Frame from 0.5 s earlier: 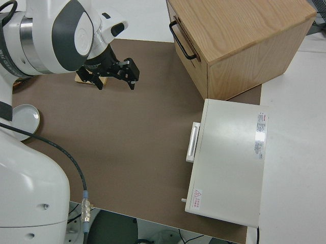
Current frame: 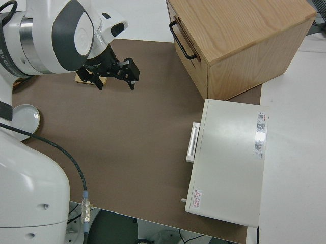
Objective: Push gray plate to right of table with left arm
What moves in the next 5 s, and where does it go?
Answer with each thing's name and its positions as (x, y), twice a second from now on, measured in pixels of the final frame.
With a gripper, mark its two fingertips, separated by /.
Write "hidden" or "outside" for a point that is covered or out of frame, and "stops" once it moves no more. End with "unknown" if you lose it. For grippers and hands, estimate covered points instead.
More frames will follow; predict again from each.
gray plate: (22, 123) (22, 123) (22, 123) (22, 123) (22, 123) (22, 123) (22, 124) (24, 126) (38, 129) (64, 135) (91, 141)
left gripper: outside outside outside outside outside outside (13, 126)/(9, 129) (12, 124)/(11, 126) (26, 126)/(24, 128) (50, 132)/(48, 134) (76, 139)/(74, 141)

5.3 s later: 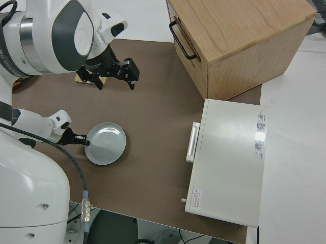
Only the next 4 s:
gray plate: (105, 144) (110, 144) (115, 144) stops
left gripper: (90, 143)/(88, 144) (96, 143)/(93, 144) (101, 143)/(99, 144) (101, 138)/(87, 141) (75, 121)/(57, 122) (40, 104)/(22, 106) outside outside outside

